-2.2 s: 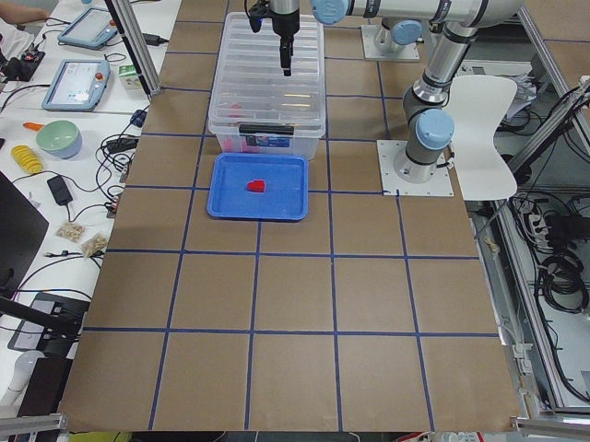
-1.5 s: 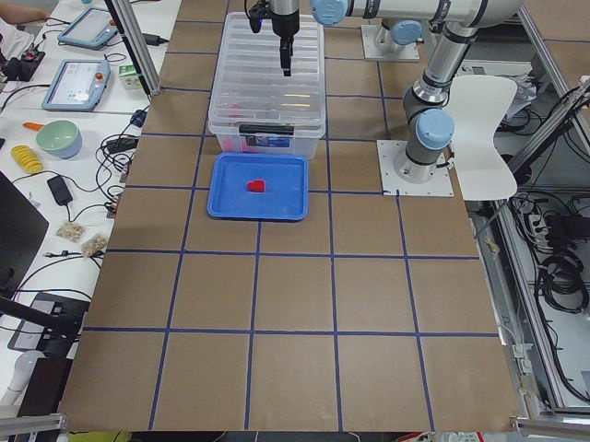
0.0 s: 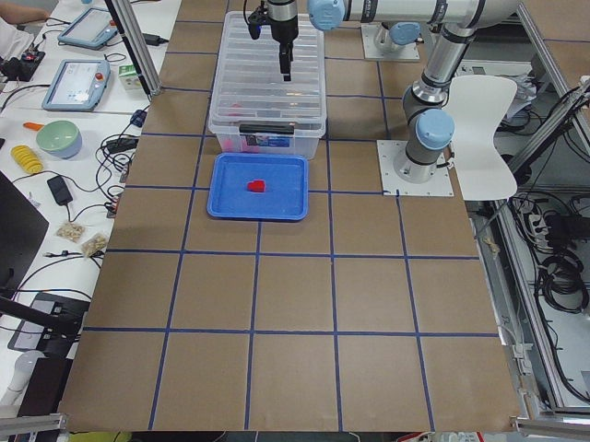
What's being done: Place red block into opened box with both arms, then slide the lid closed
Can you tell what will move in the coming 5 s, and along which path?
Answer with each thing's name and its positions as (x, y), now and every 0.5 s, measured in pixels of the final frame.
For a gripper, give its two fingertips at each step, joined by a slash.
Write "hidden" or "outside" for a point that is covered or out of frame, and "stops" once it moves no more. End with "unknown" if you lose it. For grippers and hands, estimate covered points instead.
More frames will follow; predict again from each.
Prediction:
clear ribbed plastic lid: (269, 68) (269, 67) (270, 63) (271, 54) (272, 45) (273, 39) (273, 33) stops
robot's left gripper: (288, 81)/(290, 63) (290, 85)/(291, 66) (288, 83)/(289, 64) (279, 98)/(279, 79) (265, 125)/(266, 104) (257, 149)/(258, 127) (250, 164)/(253, 142) (250, 177)/(252, 155) (252, 186)/(254, 164) (256, 195)/(257, 173) (258, 198)/(259, 177)
robot's right gripper: (284, 28)/(285, 16) (281, 26)/(283, 14) (280, 23)/(281, 11) (280, 16)/(281, 4) (281, 9)/outside (283, 2)/outside outside outside outside outside outside

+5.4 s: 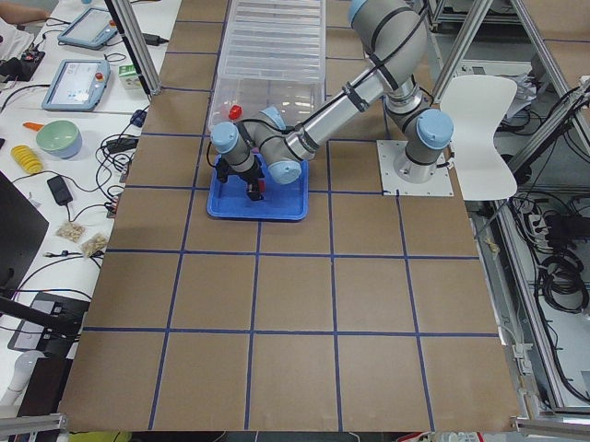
red block: (256, 186) (253, 186) (250, 176) (249, 148) (248, 120) (255, 109) (263, 102) (267, 109) (269, 116) hidden hidden
robot's left gripper: (261, 199)/(262, 178) (262, 194)/(263, 186) (254, 189)/(254, 181) (247, 169)/(248, 161) (255, 130)/(256, 122) (264, 104)/(264, 97) (273, 108)/(273, 101) (277, 118)/(277, 111) (277, 123)/(276, 117) (275, 130)/(274, 123) (276, 135)/(276, 128)

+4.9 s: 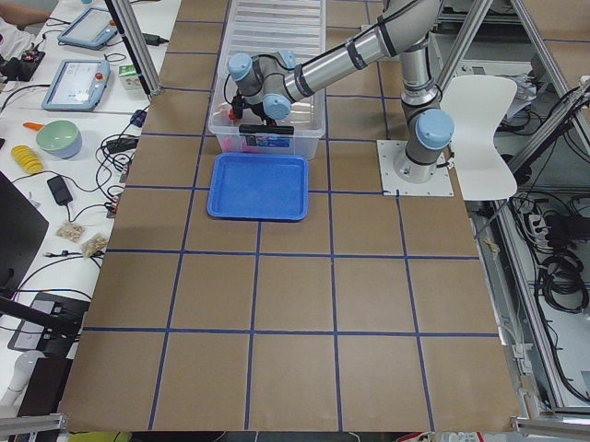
clear ribbed plastic lid: (274, 29) (274, 29) (274, 29) (274, 29) (274, 29) (274, 29) (274, 29) (272, 36) (271, 48) (270, 61) (269, 68)
robot's left gripper: (275, 134)/(275, 127) (278, 137)/(278, 130) (272, 139)/(272, 121) (260, 116)/(260, 97) (265, 82)/(266, 63) (278, 72)/(279, 53) (292, 71)/(293, 53) (299, 71)/(301, 53) (302, 74)/(304, 56) stops
robot's right gripper: outside outside outside outside outside outside outside outside (286, 6)/outside (285, 14)/(286, 3) (285, 18)/(285, 8)

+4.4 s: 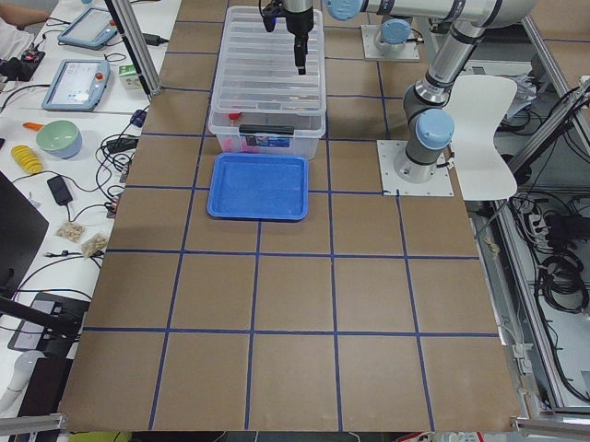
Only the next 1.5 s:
clear ribbed plastic lid: (270, 60) (270, 67) (269, 72) (269, 72)
robot's right gripper: (285, 13)/(286, 2) (285, 18)/(285, 7) (283, 18)/(283, 7) (283, 1)/outside

